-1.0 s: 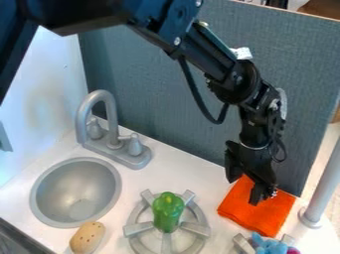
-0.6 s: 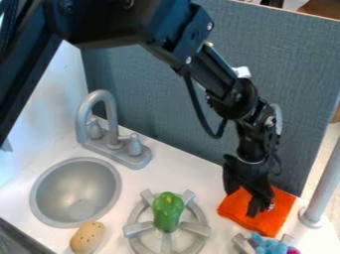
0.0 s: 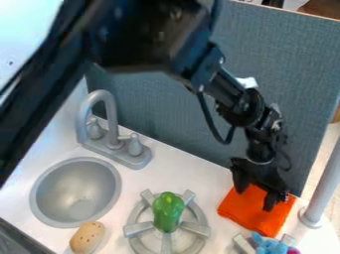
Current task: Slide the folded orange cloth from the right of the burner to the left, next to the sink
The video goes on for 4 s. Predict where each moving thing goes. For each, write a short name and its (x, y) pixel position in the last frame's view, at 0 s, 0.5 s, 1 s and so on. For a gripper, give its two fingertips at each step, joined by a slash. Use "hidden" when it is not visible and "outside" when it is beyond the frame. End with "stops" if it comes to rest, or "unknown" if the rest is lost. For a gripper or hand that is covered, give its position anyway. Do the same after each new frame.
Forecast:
folded orange cloth: (257, 205) (259, 206) (260, 203) (238, 197) (201, 182) (173, 179) (149, 175) stops
black robot gripper: (240, 192)/(267, 210) (244, 204)/(270, 223) (245, 201)/(270, 220) (222, 195)/(248, 213) (188, 178)/(212, 194) (158, 178)/(184, 189) (132, 173)/(159, 183) (152, 176)/(178, 191) (190, 187)/(215, 206)

